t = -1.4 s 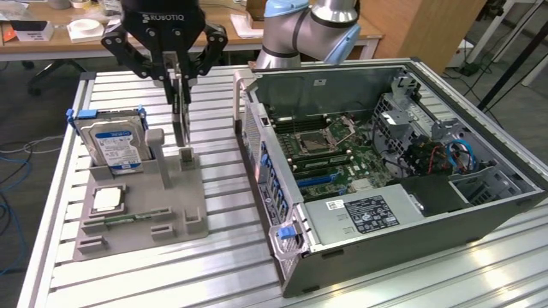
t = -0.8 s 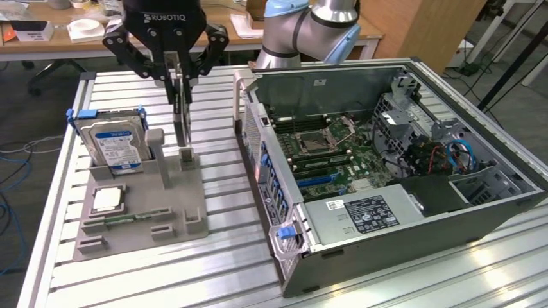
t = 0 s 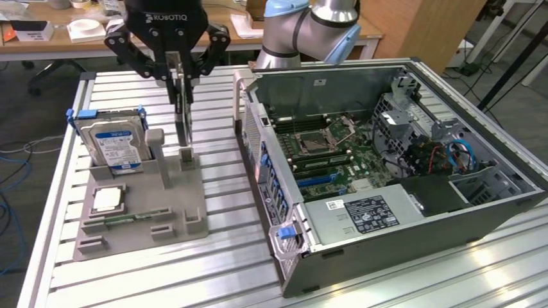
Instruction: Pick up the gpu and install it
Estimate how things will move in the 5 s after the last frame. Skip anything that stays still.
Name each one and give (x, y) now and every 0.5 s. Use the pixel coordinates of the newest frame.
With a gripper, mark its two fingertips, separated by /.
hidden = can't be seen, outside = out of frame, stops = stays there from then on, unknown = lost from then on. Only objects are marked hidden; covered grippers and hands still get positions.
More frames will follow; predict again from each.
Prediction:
graphics card: (181, 103) (182, 103) (183, 103) (184, 103) (185, 103) (186, 102) (187, 102) (187, 102) (189, 102) (192, 102) (196, 101)
gripper: (188, 100)/(176, 101) (189, 100)/(177, 101) (190, 100)/(177, 101) (191, 100)/(178, 101) (192, 100)/(179, 100) (193, 100)/(180, 100) (193, 100)/(181, 100) (194, 100)/(181, 100) (196, 99)/(184, 100) (199, 99)/(186, 100) (202, 99)/(190, 100)

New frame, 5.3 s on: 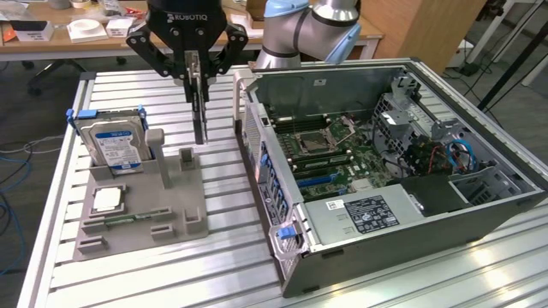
graphics card: (198, 101) (201, 101) (205, 101) (209, 100) (212, 100) (213, 100) (215, 100) (216, 99) (220, 99) (225, 98) (229, 98)
gripper: (204, 99)/(192, 99) (208, 98)/(195, 99) (211, 98)/(198, 99) (215, 98)/(203, 98) (217, 97)/(205, 98) (218, 97)/(206, 98) (219, 97)/(206, 98) (221, 97)/(209, 98) (225, 97)/(213, 97) (230, 96)/(218, 97) (234, 96)/(222, 97)

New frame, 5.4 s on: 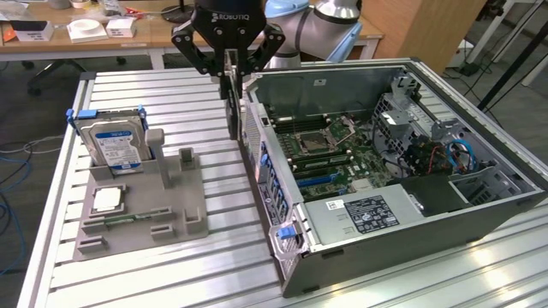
graphics card: (233, 98) (236, 98) (239, 98) (242, 98) (245, 98) (248, 97) (252, 97) (255, 97) (259, 97) (262, 96) (266, 96)
gripper: (237, 96)/(225, 96) (240, 95)/(229, 96) (243, 95)/(232, 96) (246, 95)/(234, 95) (249, 95)/(237, 95) (252, 94)/(240, 95) (255, 94)/(244, 95) (258, 94)/(247, 94) (262, 93)/(250, 94) (265, 93)/(254, 94) (268, 93)/(257, 93)

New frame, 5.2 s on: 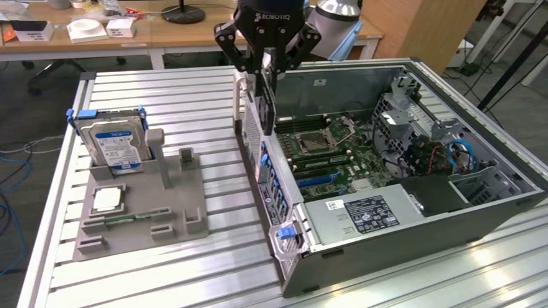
graphics card: (267, 96) (270, 96) (273, 96) (276, 95) (279, 95) (282, 95) (285, 95) (288, 95) (290, 95) (293, 94) (295, 94)
gripper: (269, 93)/(258, 93) (273, 92)/(262, 93) (276, 92)/(264, 93) (278, 92)/(267, 92) (281, 92)/(270, 92) (284, 91)/(273, 92) (287, 91)/(276, 92) (289, 91)/(279, 91) (292, 91)/(281, 91) (294, 90)/(284, 91) (297, 90)/(286, 91)

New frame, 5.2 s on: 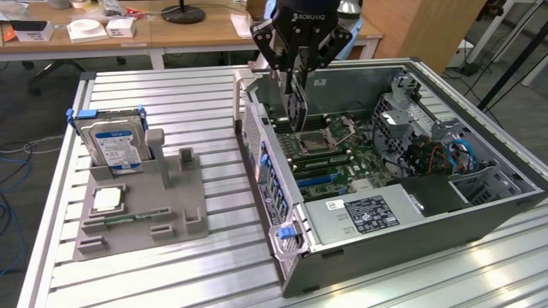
graphics card: (296, 94) (299, 94) (301, 94) (303, 94) (306, 93) (309, 93) (312, 93) (315, 93) (319, 92) (322, 92) (325, 92)
gripper: (298, 90)/(287, 91) (300, 90)/(289, 90) (302, 90)/(292, 90) (305, 89)/(294, 90) (308, 89)/(297, 90) (310, 89)/(300, 89) (313, 89)/(303, 89) (316, 88)/(306, 89) (319, 88)/(309, 89) (323, 88)/(313, 88) (326, 88)/(316, 88)

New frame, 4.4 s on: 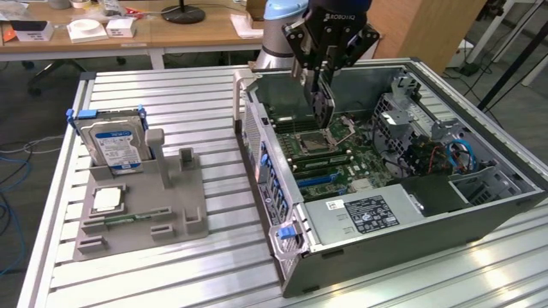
graphics card: (321, 92) (324, 92) (327, 92) (331, 92) (335, 91) (339, 91) (345, 91) (349, 90) (354, 90) (358, 89) (360, 89)
gripper: (322, 88)/(312, 88) (326, 88)/(316, 88) (329, 87)/(319, 88) (333, 87)/(323, 87) (337, 87)/(327, 87) (342, 86)/(332, 87) (348, 86)/(338, 86) (354, 85)/(345, 86) (361, 85)/(352, 85) stops

